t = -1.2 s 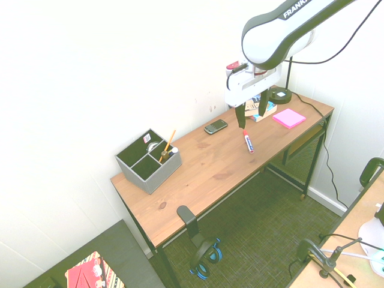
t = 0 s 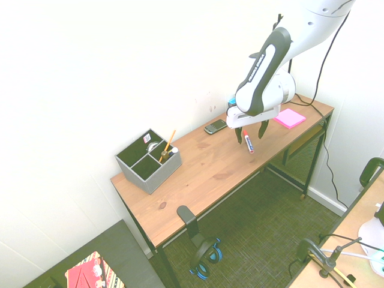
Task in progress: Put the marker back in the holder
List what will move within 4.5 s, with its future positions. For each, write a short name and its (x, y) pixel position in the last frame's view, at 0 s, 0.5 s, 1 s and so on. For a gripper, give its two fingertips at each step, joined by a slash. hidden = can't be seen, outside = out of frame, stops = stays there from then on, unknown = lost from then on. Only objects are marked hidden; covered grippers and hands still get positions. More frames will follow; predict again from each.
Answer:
marker with red cap: (248, 142) (248, 142) (248, 142) (240, 136) (207, 127) (166, 143) (157, 160) (150, 173) (148, 173) (147, 175)
robot gripper: (240, 143)/(260, 139) (242, 146)/(256, 142) (247, 146)/(253, 144) (240, 139)/(243, 139) (206, 129)/(210, 129) (164, 144)/(170, 144) (155, 161)/(161, 162) (148, 174)/(153, 174) (150, 165)/(160, 166) (153, 154)/(171, 156)

